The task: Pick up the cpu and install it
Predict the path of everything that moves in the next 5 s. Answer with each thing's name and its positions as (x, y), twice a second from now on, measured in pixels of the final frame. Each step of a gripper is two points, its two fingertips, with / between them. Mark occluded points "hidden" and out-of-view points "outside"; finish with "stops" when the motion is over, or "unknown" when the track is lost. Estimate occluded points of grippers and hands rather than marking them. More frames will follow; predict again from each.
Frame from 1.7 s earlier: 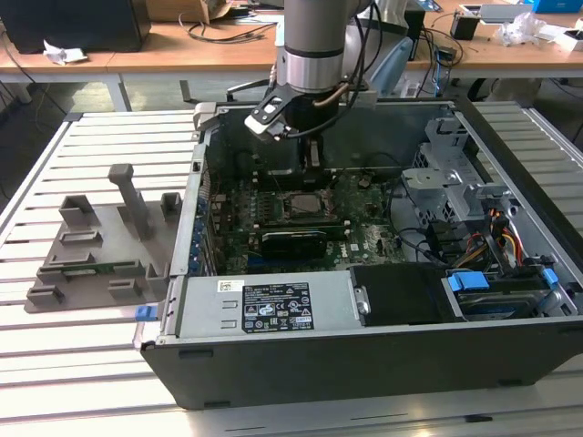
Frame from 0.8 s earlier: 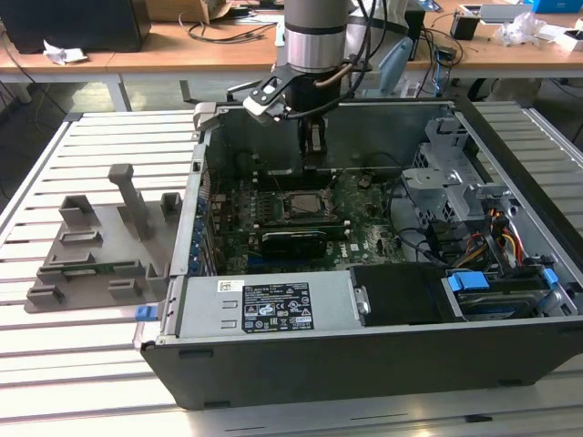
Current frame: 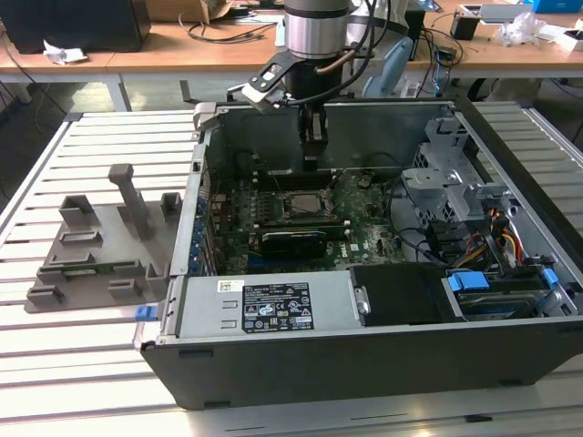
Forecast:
gripper: (313, 172)/(313, 172) (313, 172)/(313, 172) (313, 172)/(313, 172) (323, 172)/(323, 171) (338, 171)/(338, 171) (350, 171)/(350, 171) (362, 172)/(362, 172) (363, 175)/(363, 175) (362, 180)/(362, 180) (358, 182)/(358, 181) (349, 182)/(349, 182)

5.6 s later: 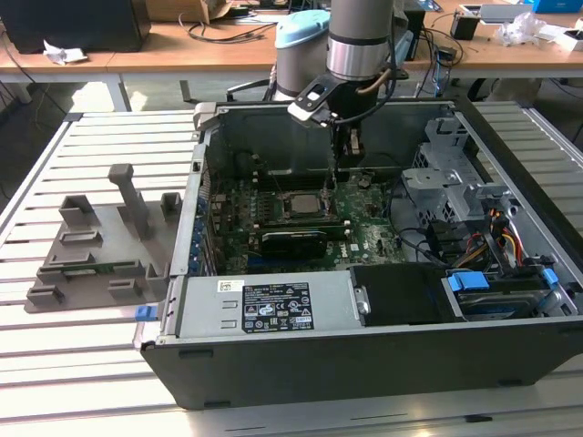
metal CPU socket load plate: (329, 187) (323, 191) (316, 196) (310, 200) (306, 203) stops
gripper: (344, 182)/(344, 182) (340, 183)/(340, 182) (336, 183)/(336, 183) (329, 186)/(329, 186) (320, 191)/(319, 191) (304, 197)/(304, 197) (298, 201)/(298, 200) (297, 202)/(297, 202) (304, 202)/(304, 202) (310, 200)/(310, 200) (311, 188)/(311, 188)

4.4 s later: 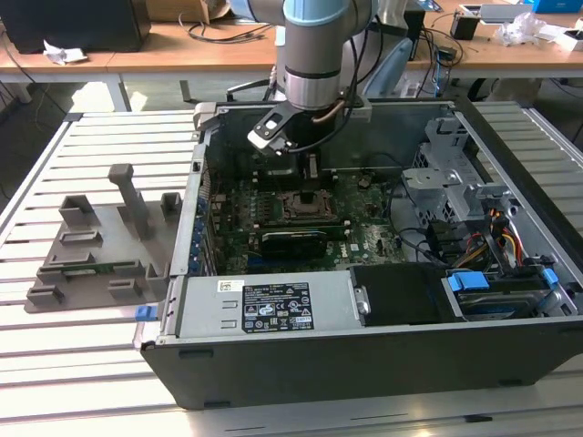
gripper: (309, 201)/(309, 201) (311, 189)/(311, 189) (312, 183)/(312, 182) (313, 178)/(313, 178) (314, 173)/(314, 173) stops

